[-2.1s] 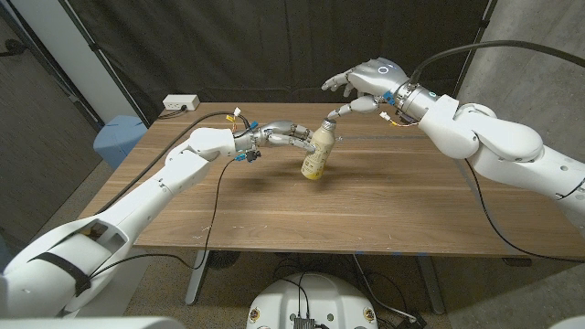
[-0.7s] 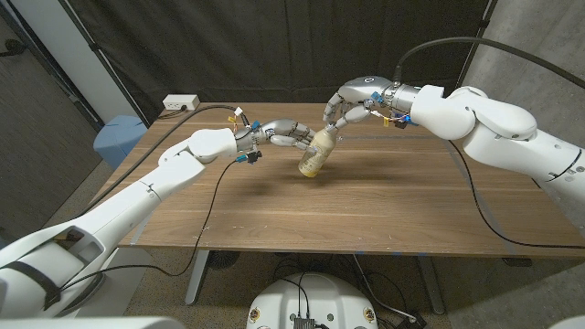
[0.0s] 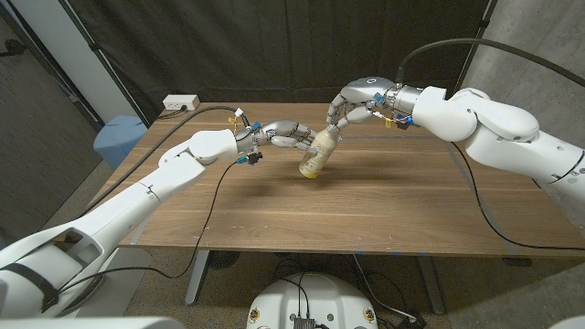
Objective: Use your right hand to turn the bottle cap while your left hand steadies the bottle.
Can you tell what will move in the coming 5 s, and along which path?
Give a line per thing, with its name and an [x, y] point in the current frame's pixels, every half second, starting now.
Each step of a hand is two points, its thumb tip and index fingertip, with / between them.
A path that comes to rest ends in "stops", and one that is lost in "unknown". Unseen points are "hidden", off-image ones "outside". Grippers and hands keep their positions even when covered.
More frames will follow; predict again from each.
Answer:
right robot hand: [337, 127]/[329, 124] [338, 127]/[329, 124] [339, 127]/[329, 124] [340, 127]/[329, 123] [339, 127]/[328, 123] [338, 126]/[327, 122] [337, 125]/[326, 120] [334, 124]/[324, 118] [333, 123]/[322, 117] [333, 120]/[320, 118] [334, 121]/[317, 108]

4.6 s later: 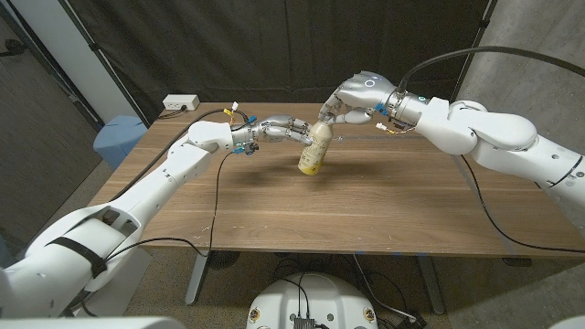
right robot hand: [333, 120]/[320, 118] [334, 122]/[316, 106] [335, 119]/[318, 95] [330, 122]/[324, 102] [333, 122]/[325, 111] [335, 123]/[325, 116] stops

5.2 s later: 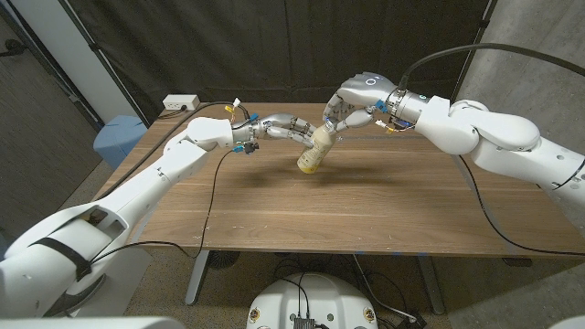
cream and yellow bottle with silver cap: [317, 148] [318, 148] [319, 149] [321, 149] [324, 150] [319, 144] [312, 136] [305, 139] [303, 153] [303, 153] [326, 158]
left robot hand: [313, 145]/[318, 132] [313, 145]/[317, 131] [313, 144]/[317, 131] [314, 145]/[317, 132] [315, 146]/[318, 133] [312, 142]/[315, 130] [306, 136]/[309, 124] [302, 140]/[303, 130] [302, 154]/[302, 143] [300, 152]/[301, 142] [294, 142]/[294, 131]
right robot hand: [336, 128]/[324, 120] [336, 126]/[323, 120] [335, 123]/[321, 120] [330, 121]/[319, 110] [323, 118]/[316, 94] [337, 87]/[340, 70] [356, 80]/[357, 68] [362, 89]/[365, 78] [366, 94]/[367, 85] stops

